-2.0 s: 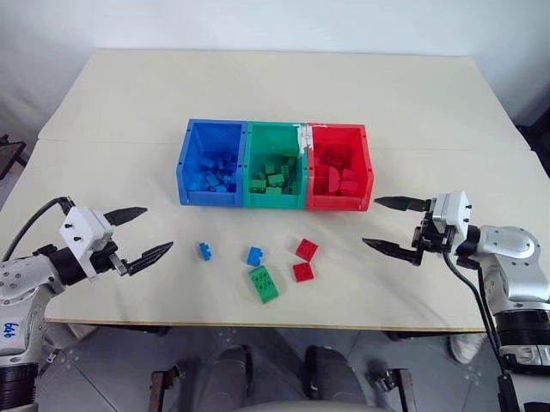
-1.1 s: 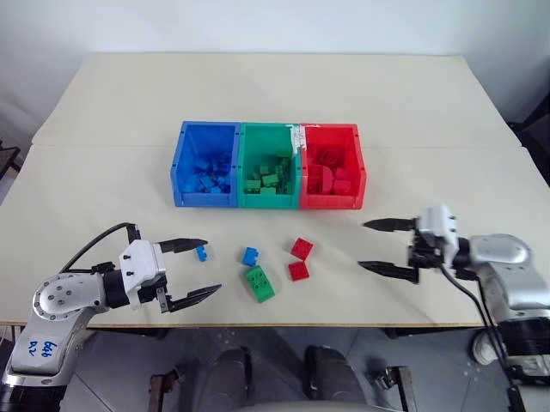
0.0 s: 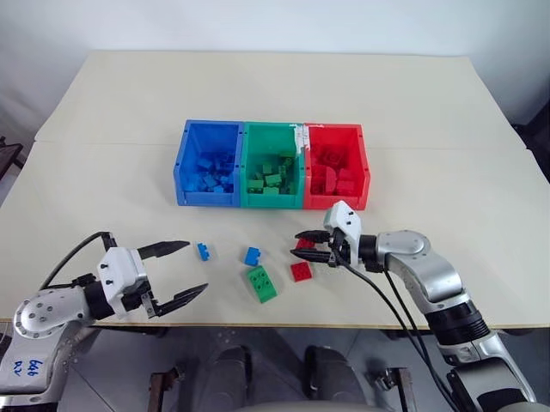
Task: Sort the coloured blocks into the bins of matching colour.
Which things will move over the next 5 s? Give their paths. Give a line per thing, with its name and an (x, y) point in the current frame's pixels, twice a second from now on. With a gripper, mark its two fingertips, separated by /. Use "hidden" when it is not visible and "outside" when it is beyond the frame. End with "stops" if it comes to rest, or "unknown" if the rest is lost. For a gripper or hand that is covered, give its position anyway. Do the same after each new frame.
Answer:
red square block: (304, 246) (313, 188) (326, 158) stops
red square block: (301, 271) (301, 271) (301, 271) (301, 271) (301, 271) (301, 271) (315, 203) (315, 162) stops
left gripper: (190, 243)/(208, 283) (200, 218)/(223, 257) (191, 213)/(217, 252) (198, 227)/(217, 269) (204, 241)/(218, 286) (209, 248)/(219, 294) (206, 242)/(220, 286) (202, 241)/(218, 282) (186, 237)/(204, 276) (183, 237)/(201, 277) (186, 244)/(204, 283)
right gripper: (295, 236)/(290, 251) (309, 176)/(299, 197) (327, 148)/(311, 178) (315, 192)/(309, 225) (303, 235)/(306, 273) (295, 261)/(300, 285) (318, 195)/(314, 213) (326, 148)/(314, 181) (362, 201)/(360, 242) (327, 238)/(332, 281) (263, 262)/(269, 306)

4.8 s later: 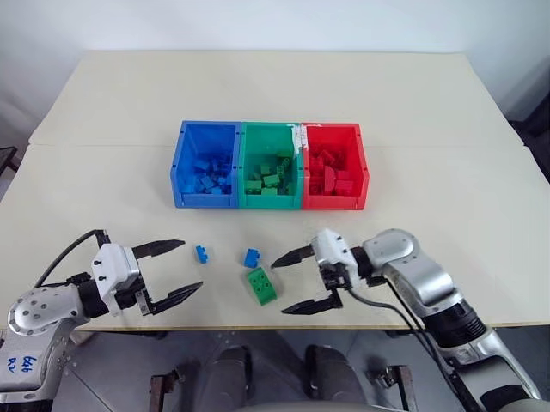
green rectangular block: (261, 284) (261, 284) (261, 284) (261, 284) (261, 284) (263, 284) (268, 284) (272, 257) (273, 211) (275, 165) (269, 155)
left gripper: (186, 242)/(204, 282) (186, 246)/(205, 285) (204, 255)/(216, 299) (223, 264)/(227, 314) (250, 259)/(241, 305) (275, 255)/(256, 296) (277, 267)/(263, 293) (273, 243)/(269, 262) (272, 191)/(278, 214) (272, 139)/(286, 166) (201, 191)/(216, 229)
right gripper: (271, 266)/(281, 312) (252, 255)/(251, 299) (285, 252)/(289, 296) (318, 248)/(326, 293) (371, 254)/(378, 299) (399, 257)/(404, 304) (388, 251)/(392, 300) (378, 246)/(380, 293) (376, 242)/(375, 287) (374, 238)/(370, 282) (366, 226)/(365, 272)

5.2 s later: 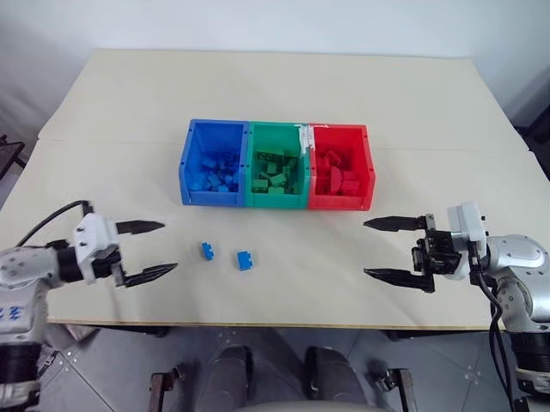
blue square block: (246, 260) (246, 260) (246, 260) (248, 252) (231, 209) (217, 184) (206, 164) (206, 164) (206, 164) (206, 164) (201, 164)
narrow blue block: (207, 251) (207, 251) hidden hidden (207, 251) (207, 251) (207, 251) (204, 229) (201, 207) (201, 160) (205, 174)
left gripper: (165, 225)/(178, 264) (191, 229)/(199, 271) (247, 240)/(251, 278) (253, 244)/(257, 262) (206, 225)/(216, 248) (160, 233)/(177, 262) (118, 246)/(140, 279) (145, 224)/(166, 250) (172, 202)/(192, 221) (195, 152)/(215, 165) (179, 160)/(207, 189)
right gripper: (363, 223)/(363, 270) (370, 230)/(371, 277) (392, 240)/(390, 287) (386, 233)/(382, 280) (374, 225)/(373, 272) (361, 220)/(361, 267) (348, 220)/(352, 268) (351, 219)/(353, 267) (354, 219)/(354, 265) (356, 215)/(353, 261) (353, 213)/(350, 258)

